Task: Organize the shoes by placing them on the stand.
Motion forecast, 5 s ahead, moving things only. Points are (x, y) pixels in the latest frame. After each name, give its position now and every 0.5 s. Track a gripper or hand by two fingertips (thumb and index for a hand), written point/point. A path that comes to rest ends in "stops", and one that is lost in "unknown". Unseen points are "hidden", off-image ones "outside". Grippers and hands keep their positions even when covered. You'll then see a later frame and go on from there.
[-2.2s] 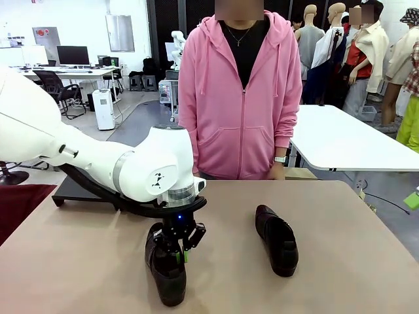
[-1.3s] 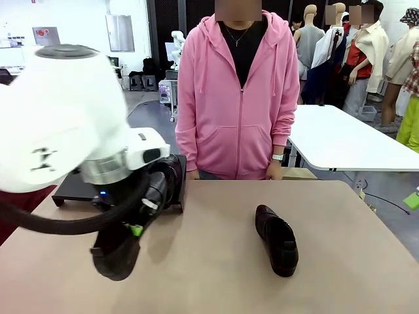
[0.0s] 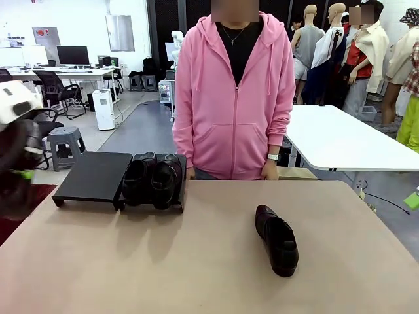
black leather shoe: (16, 171) (15, 171) (38, 157) (70, 147) (81, 152) (82, 161) (83, 166) stops
hand on the left: (194, 180)/(191, 187) (195, 182)/(191, 188) (195, 184)/(191, 190) (194, 185)/(190, 192) (193, 186)/(190, 192) (194, 187)/(190, 193) (194, 188)/(191, 194) (195, 188)/(191, 194) (196, 188)/(192, 194) stops
robot's left gripper: (28, 175)/(26, 175) (17, 177)/(15, 177) (34, 164)/(33, 164) (85, 144)/(84, 143) (85, 153)/(84, 152) (87, 156)/(79, 154) (91, 153)/(71, 148) (78, 164)/(50, 157) (49, 194)/(31, 195) (71, 175)/(55, 185) (57, 173)/(40, 183)

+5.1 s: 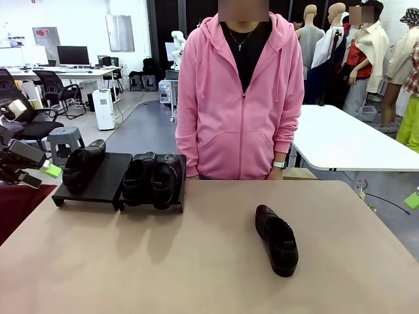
black leather shoe: (277, 241) (277, 241) (277, 241) (277, 241) (277, 241) (277, 241) (277, 241) (276, 239) (287, 233) (299, 229) (245, 219)
robot's right gripper: outside/(409, 205) outside/(409, 205) (359, 218)/(330, 212) (300, 218)/(271, 229) (280, 226)/(252, 233) (275, 244)/(245, 245) (270, 250)/(248, 252) (267, 247)/(260, 247) (281, 234)/(280, 234) (310, 237)/(309, 237) (280, 229)/(279, 230)

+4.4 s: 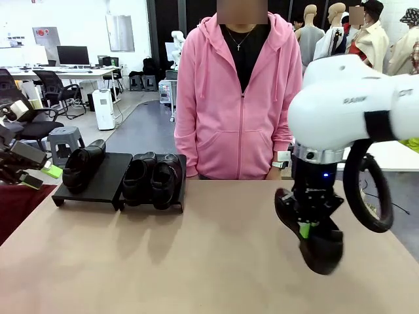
black leather shoe: (310, 231) (255, 221) (212, 227) (197, 249) (197, 256) (196, 260) (196, 265) stops
hand on the left: (199, 187)/(195, 194) outside outside outside outside outside (194, 179)/(191, 186) (204, 179)/(194, 181) (204, 183)/(198, 188) (209, 184)/(203, 190) (210, 184)/(204, 190)
robot's right gripper: (304, 233)/(303, 233) (298, 233)/(297, 233) (193, 231)/(191, 232) (187, 259)/(185, 260) (190, 260)/(188, 261) (194, 258)/(180, 262) (244, 221)/(214, 228) (359, 220)/(349, 220) (371, 204)/(356, 195) (375, 209)/(362, 200) (376, 209)/(363, 200)

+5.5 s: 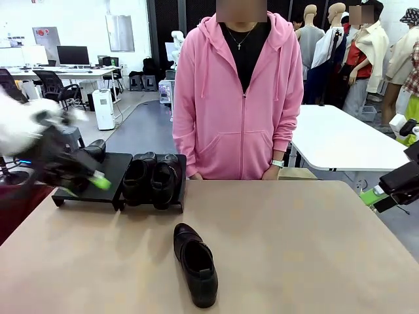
black leather shoe: (196, 265) (196, 265) (196, 265) (196, 265) (196, 265) (196, 265) (196, 265) (196, 265) (198, 264) (201, 262) (204, 261)
robot's left gripper: (93, 181)/(70, 188) (205, 227)/(172, 224) (205, 226)/(172, 223) (210, 270)/(170, 271) (190, 244)/(153, 256) (192, 253)/(155, 262) (193, 261)/(159, 269) (192, 263)/(167, 267) (190, 265)/(183, 266) (198, 265)/(196, 265) (191, 253)/(190, 253)

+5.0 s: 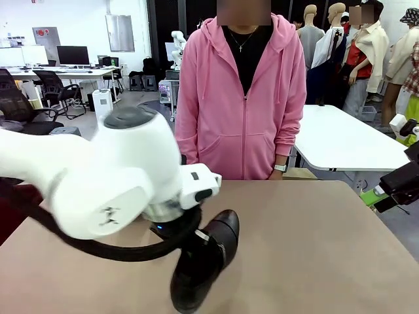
black leather shoe: (204, 261) (165, 228) (127, 196) (96, 168) (96, 158) (97, 149) (103, 152) (106, 163) (106, 167) stops
robot's left gripper: (191, 253)/(190, 253) (160, 237)/(158, 237) (159, 243)/(158, 243) (72, 164)/(70, 165) (65, 160)/(64, 160) (76, 153)/(75, 153) (95, 154)/(94, 154) (97, 159)/(95, 159) (103, 163)/(91, 163) (97, 155)/(73, 155) (71, 183)/(53, 184)

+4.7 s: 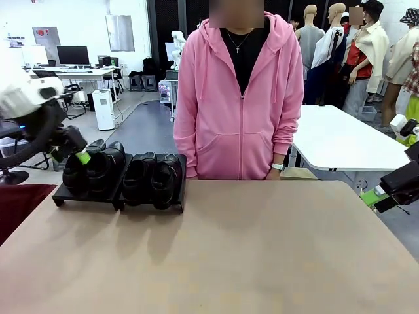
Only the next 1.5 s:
robot's left gripper: (86, 161)/(63, 160) (71, 190)/(59, 195) stops

